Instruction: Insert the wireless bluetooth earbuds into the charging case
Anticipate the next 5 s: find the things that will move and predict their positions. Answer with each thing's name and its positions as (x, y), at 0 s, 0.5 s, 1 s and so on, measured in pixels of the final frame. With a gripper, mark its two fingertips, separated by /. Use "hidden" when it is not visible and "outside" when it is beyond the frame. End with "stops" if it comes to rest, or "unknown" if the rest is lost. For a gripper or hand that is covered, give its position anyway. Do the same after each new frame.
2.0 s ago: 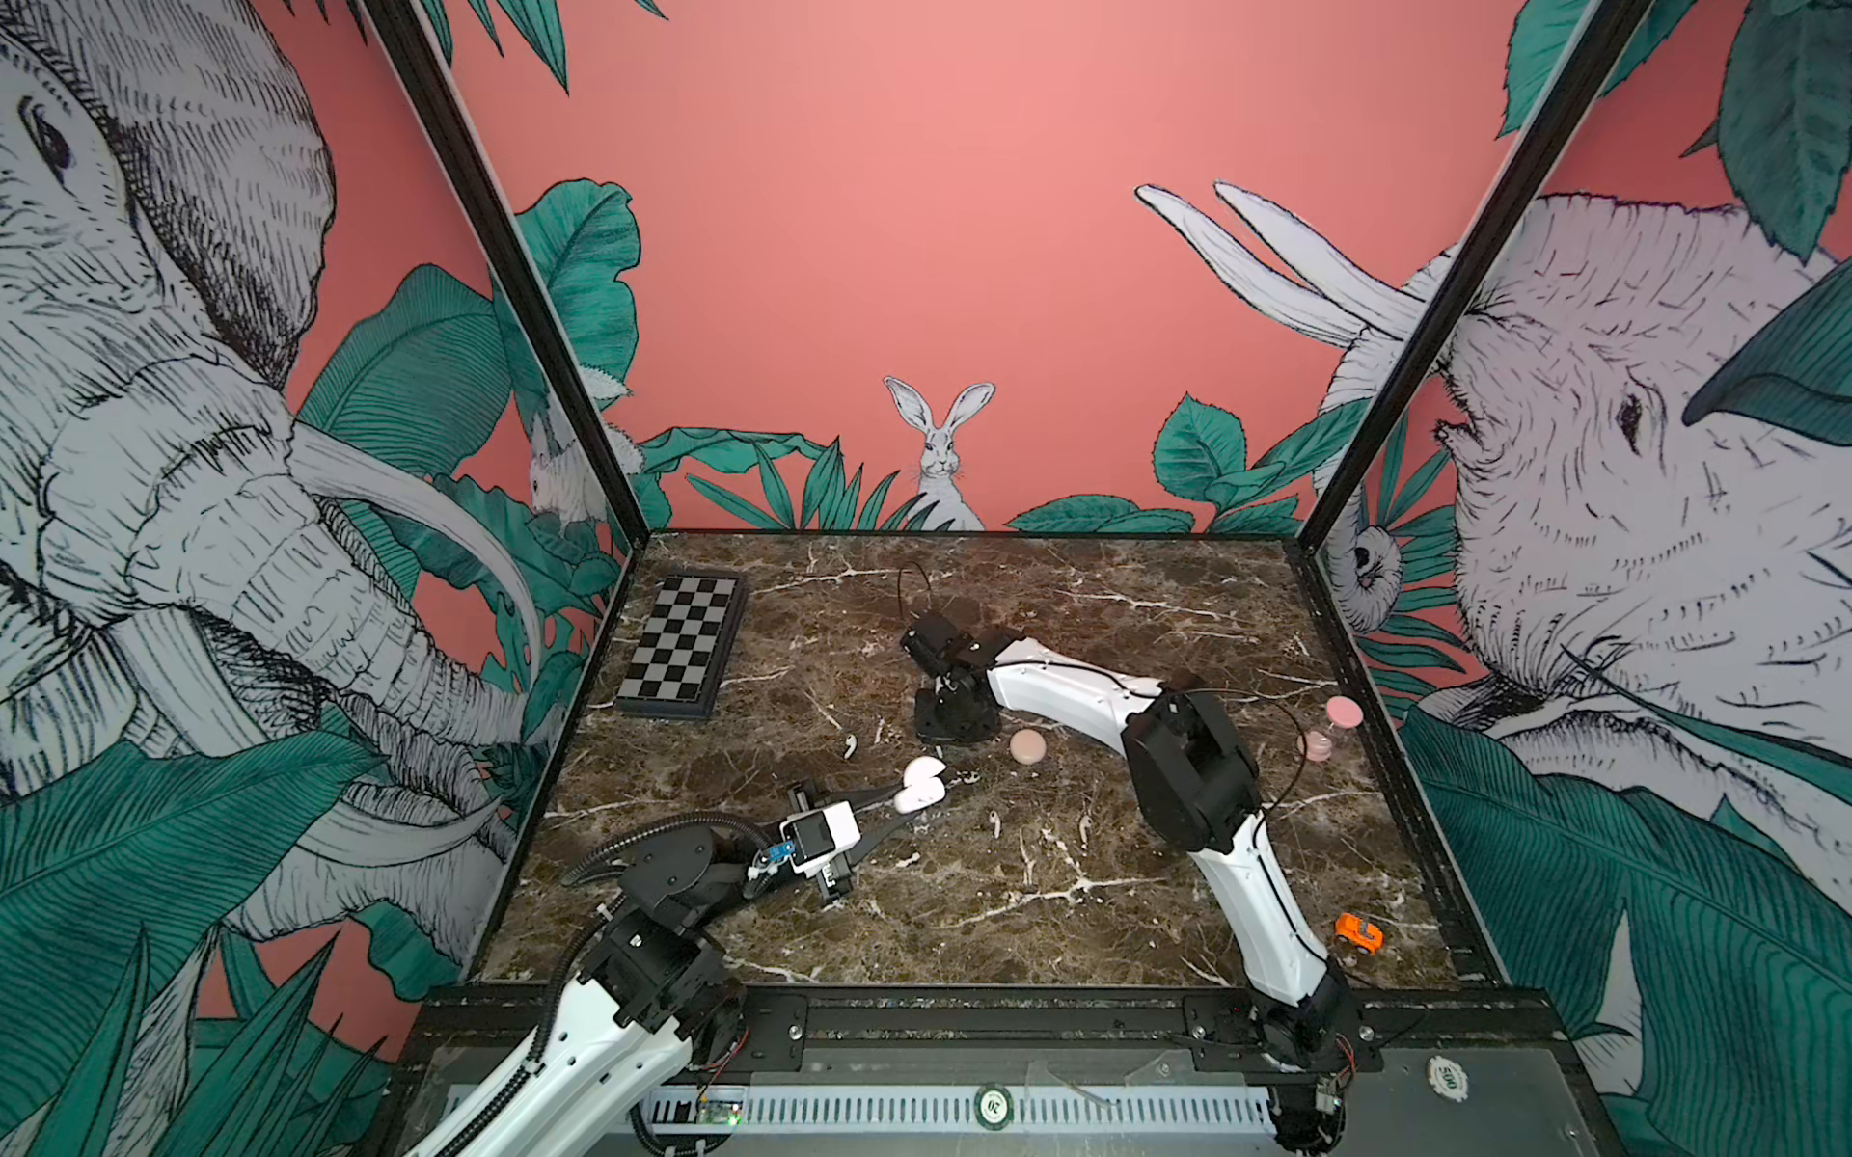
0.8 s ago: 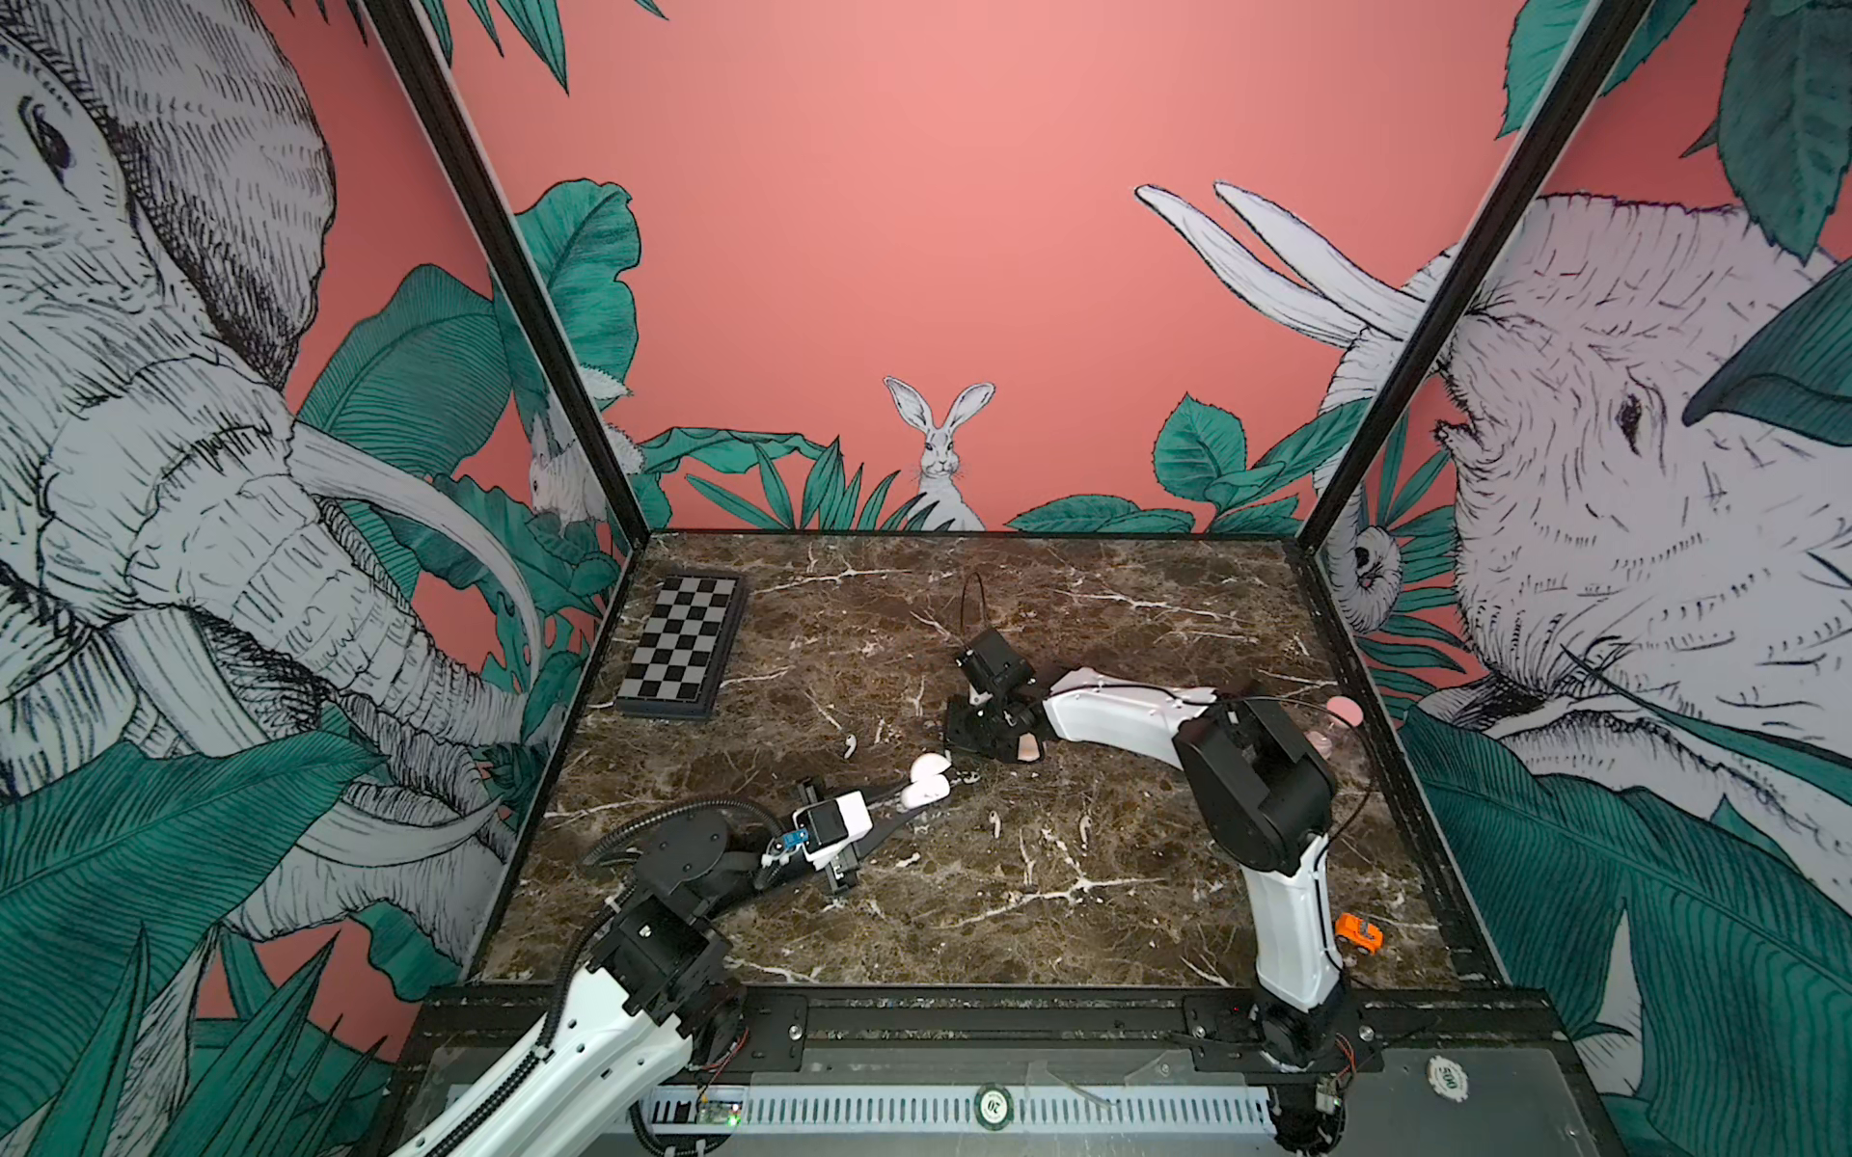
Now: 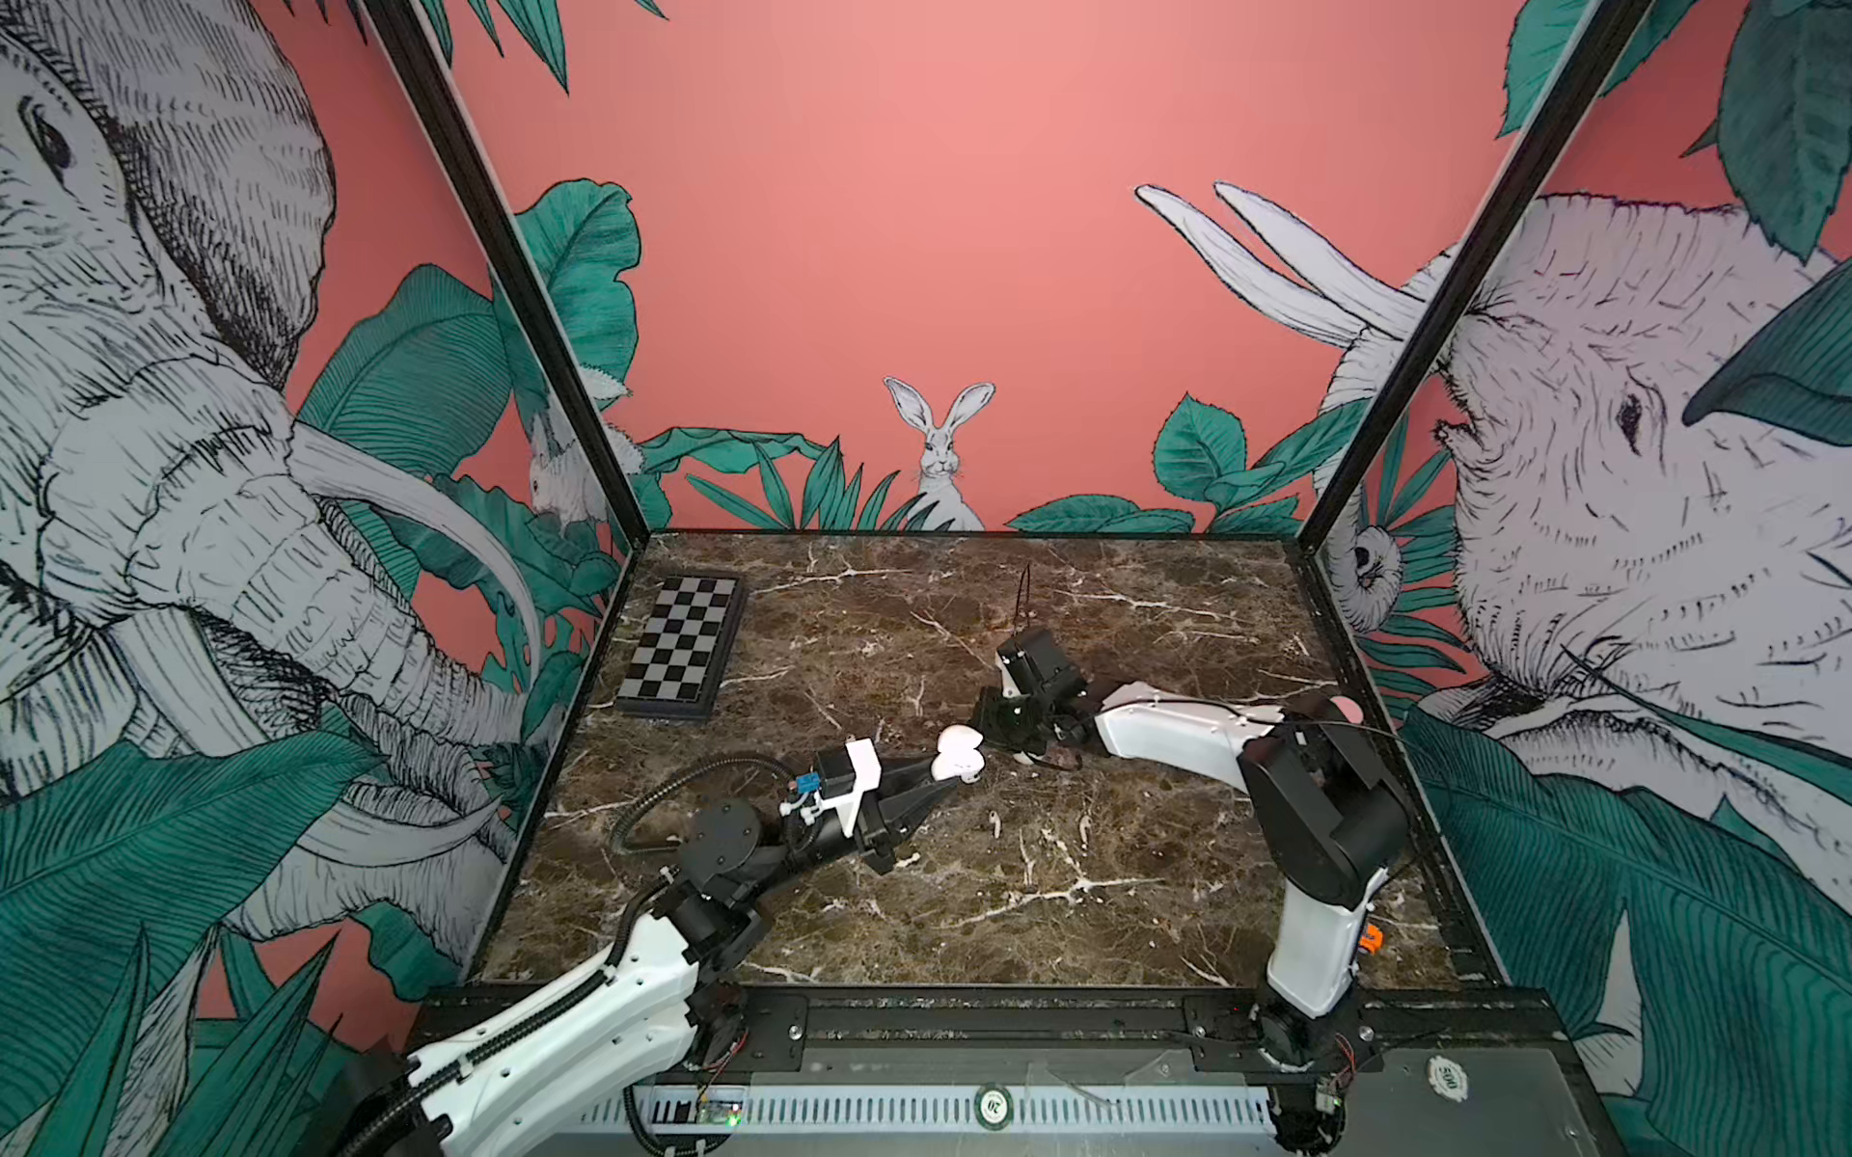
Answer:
white charging case: (958, 752) (952, 749) (942, 738) (941, 735) (944, 734) (948, 728) (952, 723) stops
robot's left gripper: (949, 758)/(956, 774) (946, 755)/(954, 769) (938, 747)/(946, 760) (935, 743)/(944, 756) (936, 742)/(945, 755) (933, 738)/(942, 750) (939, 734)/(949, 745) stops
robot's right gripper: (967, 728)/(973, 730) (979, 729)/(984, 730) (984, 721)/(989, 722) (993, 709)/(997, 710) (996, 698)/(1001, 700) (1007, 685)/(1012, 687) (1014, 672)/(1019, 673) (995, 680)/(1001, 681) (979, 690)/(984, 690) (971, 693)/(977, 693) (963, 695)/(969, 694)

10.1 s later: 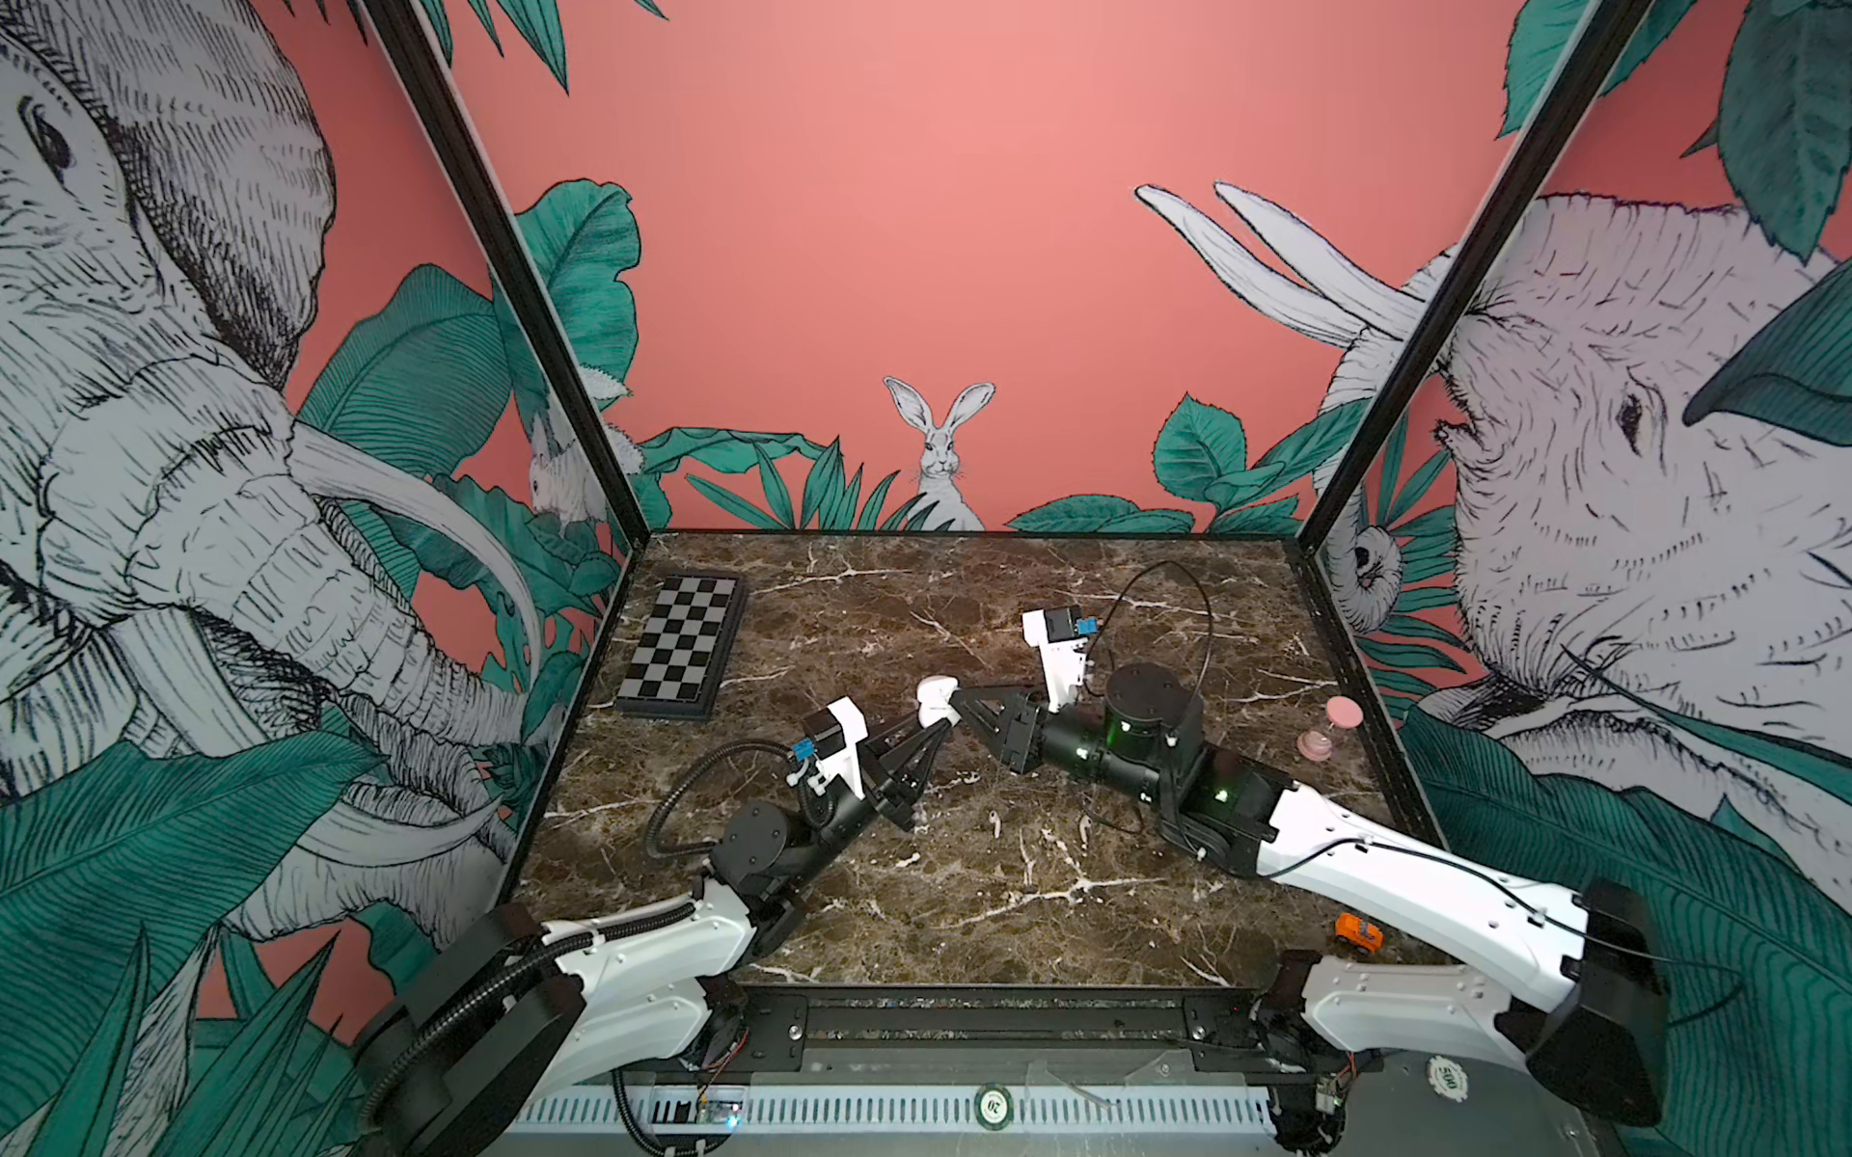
white charging case: (937, 700) (937, 700) (940, 698) (894, 705) (843, 718) (825, 731) (830, 745) (864, 771) (892, 790) stops
robot's left gripper: (933, 710)/(943, 719) (934, 710)/(944, 720) (940, 711)/(950, 723) (884, 698)/(895, 713) (827, 728)/(841, 742) (819, 737)/(834, 749) (822, 749)/(836, 762) (857, 773)/(869, 789) (884, 793)/(892, 811) stops
robot's right gripper: (950, 703)/(959, 701) (956, 706)/(968, 702) (1010, 678)/(1059, 659) (1020, 609)/(1075, 604) (938, 640)/(993, 640) (853, 716)/(906, 701) (843, 740)/(885, 722) (832, 745)/(869, 724) stops

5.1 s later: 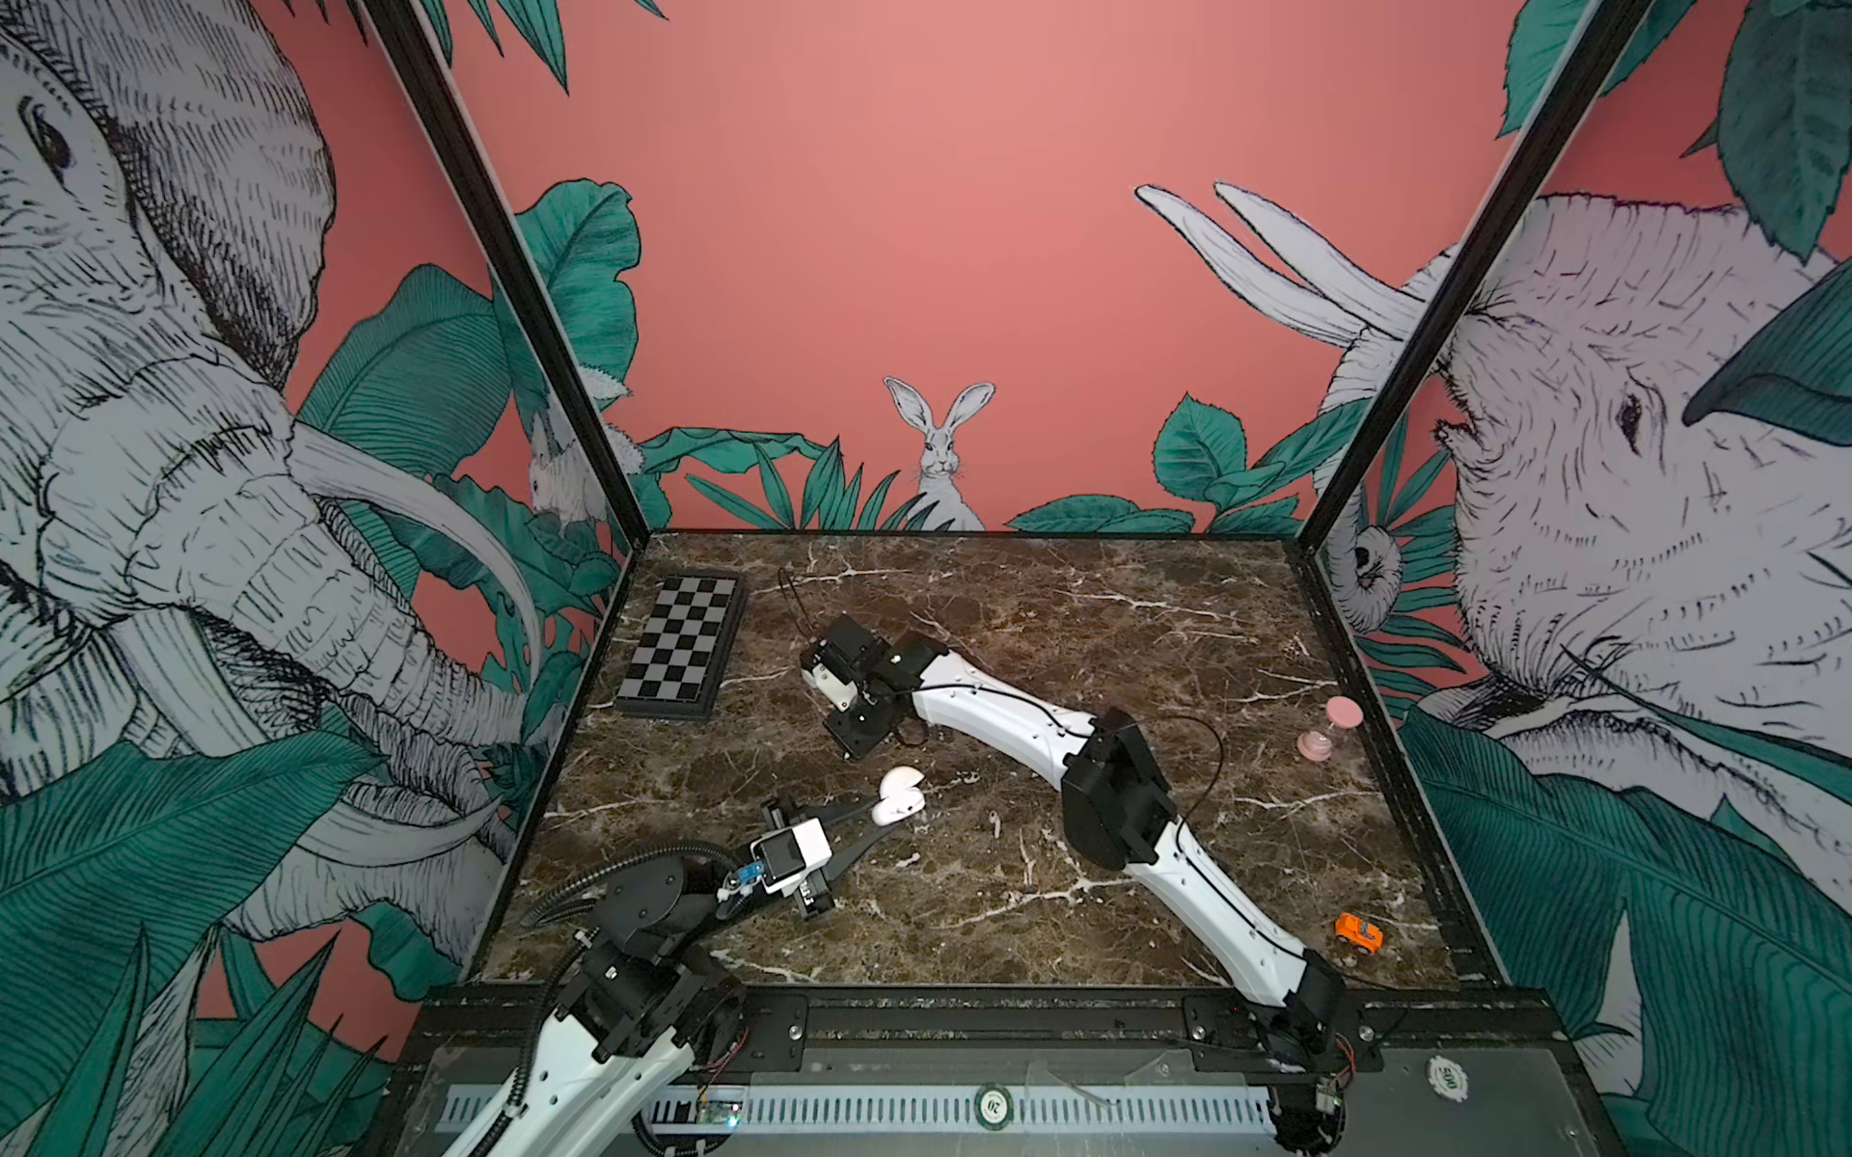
white charging case: (900, 795) (900, 795) (900, 795) (900, 795) (900, 794) (900, 793) (907, 790) (913, 787) (926, 770) (950, 751) (977, 736)
robot's left gripper: (891, 798)/(899, 817) (891, 798)/(899, 817) (891, 799)/(899, 817) (891, 798)/(899, 817) (891, 798)/(899, 816) (892, 797)/(900, 815) (899, 794)/(906, 812) (905, 792)/(912, 809) (911, 789)/(918, 806) (944, 759)/(950, 777) (971, 739)/(978, 754)
robot's right gripper: (839, 746)/(856, 732) (842, 749)/(856, 737) (840, 747)/(852, 736) (844, 743)/(852, 737) (852, 738)/(857, 734) (888, 734)/(892, 731) (926, 756)/(930, 753) (947, 750)/(951, 747) (959, 728)/(963, 725) (997, 704)/(1001, 701) (1029, 684)/(1033, 682)

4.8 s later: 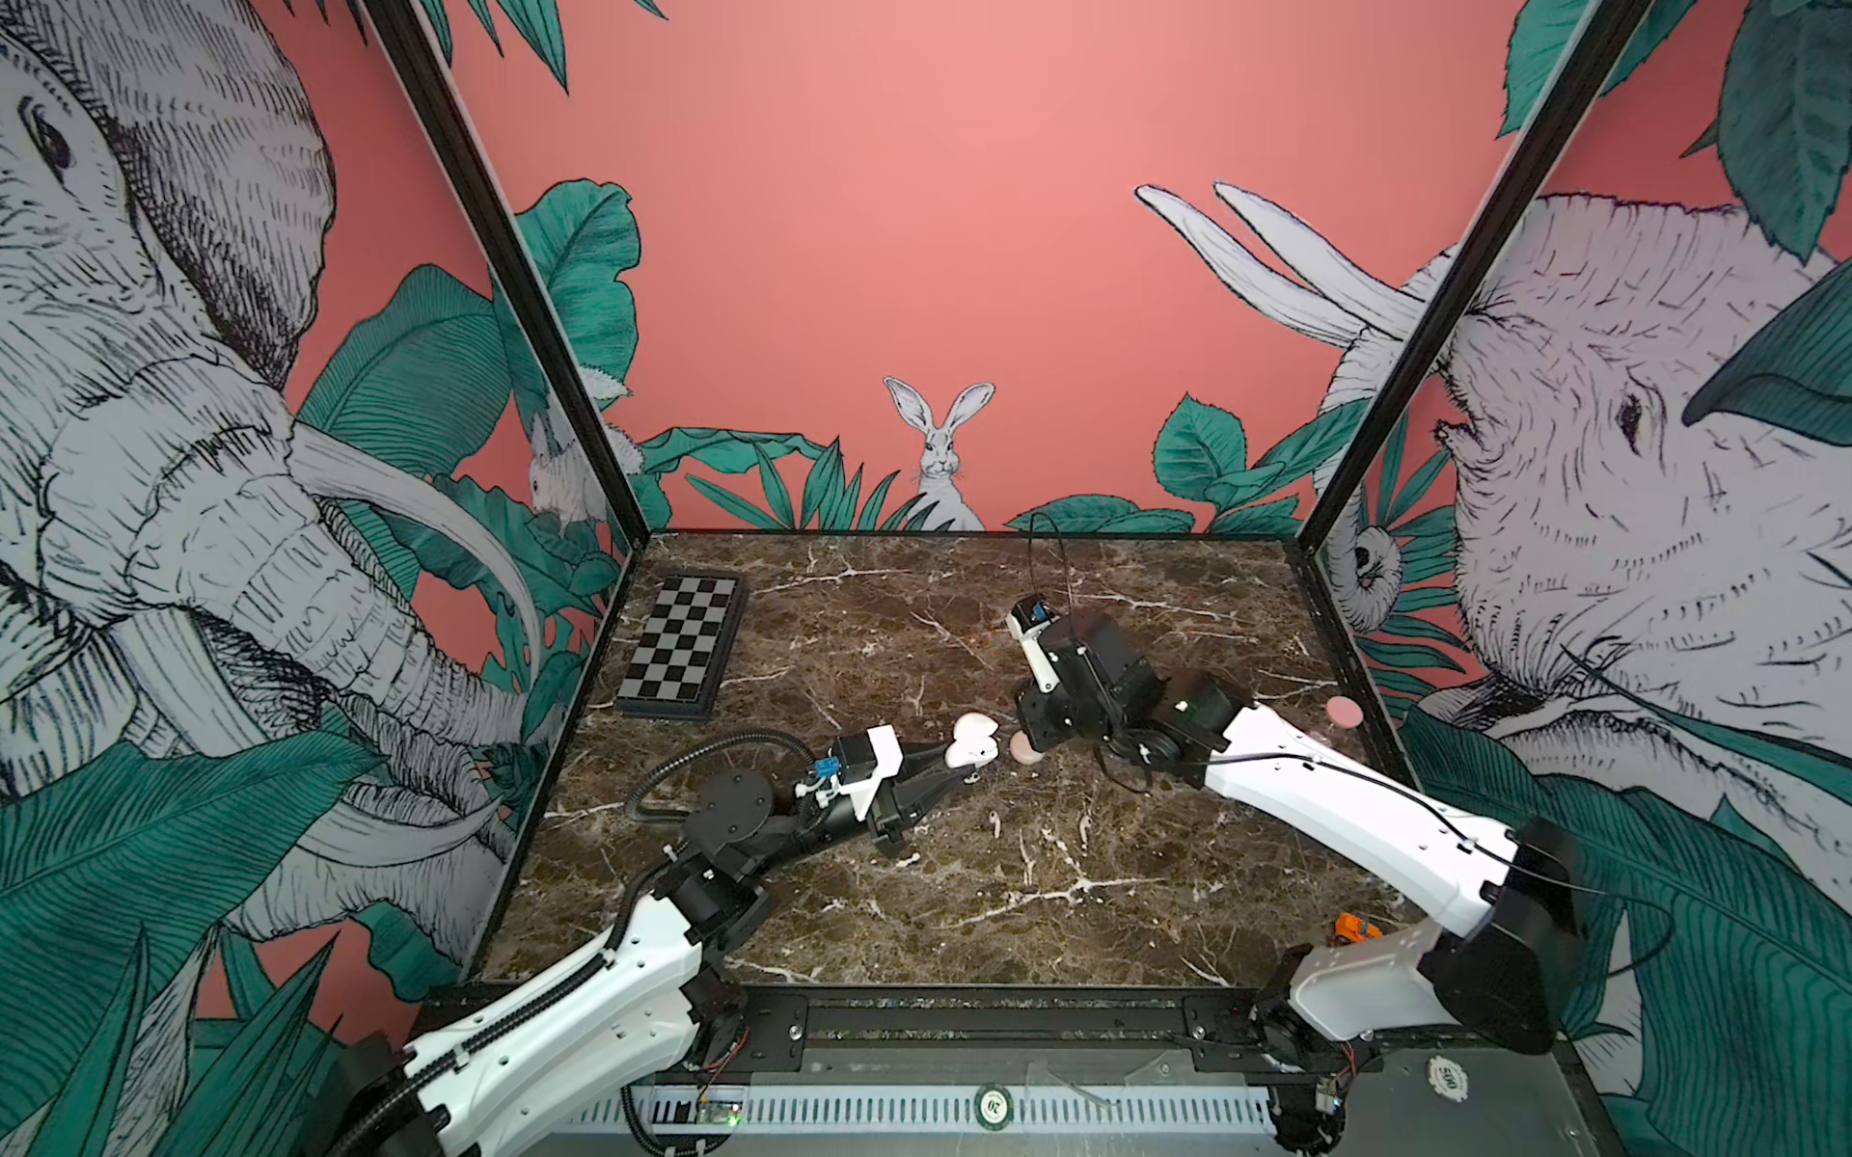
white charging case: (972, 740) (984, 729) (988, 721) (993, 713) (994, 705) stops
robot's left gripper: (963, 746)/(970, 763) (975, 736)/(982, 750) (979, 730)/(987, 742) (983, 724)/(992, 734) (988, 713)/(996, 722) stops

